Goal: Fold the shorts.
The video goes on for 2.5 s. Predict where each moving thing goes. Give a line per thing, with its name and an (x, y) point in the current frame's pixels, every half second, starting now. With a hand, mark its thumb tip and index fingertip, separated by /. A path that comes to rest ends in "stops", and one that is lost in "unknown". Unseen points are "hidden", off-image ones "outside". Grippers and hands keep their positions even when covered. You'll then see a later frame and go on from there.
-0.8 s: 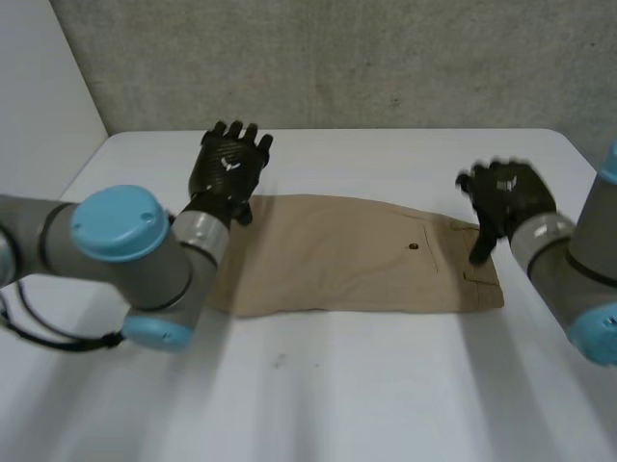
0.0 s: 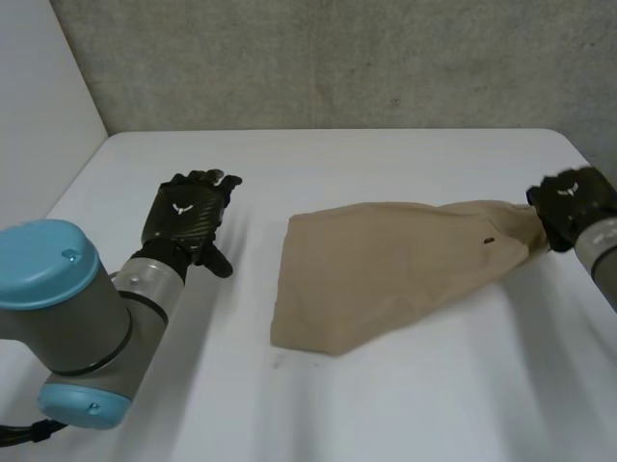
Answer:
khaki shorts: (389, 267) (352, 274) (325, 280) (334, 284) stops
left robot hand: (227, 272)/(239, 180) (251, 254)/(264, 163) (272, 252)/(283, 166) (285, 305)/(286, 233) (229, 249)/(234, 163) (148, 171)/(156, 65)
right robot hand: (553, 245)/(531, 199) (444, 249)/(418, 185) (359, 259)/(333, 185) (377, 295)/(358, 233) (439, 236)/(432, 154) (513, 150)/(518, 41)

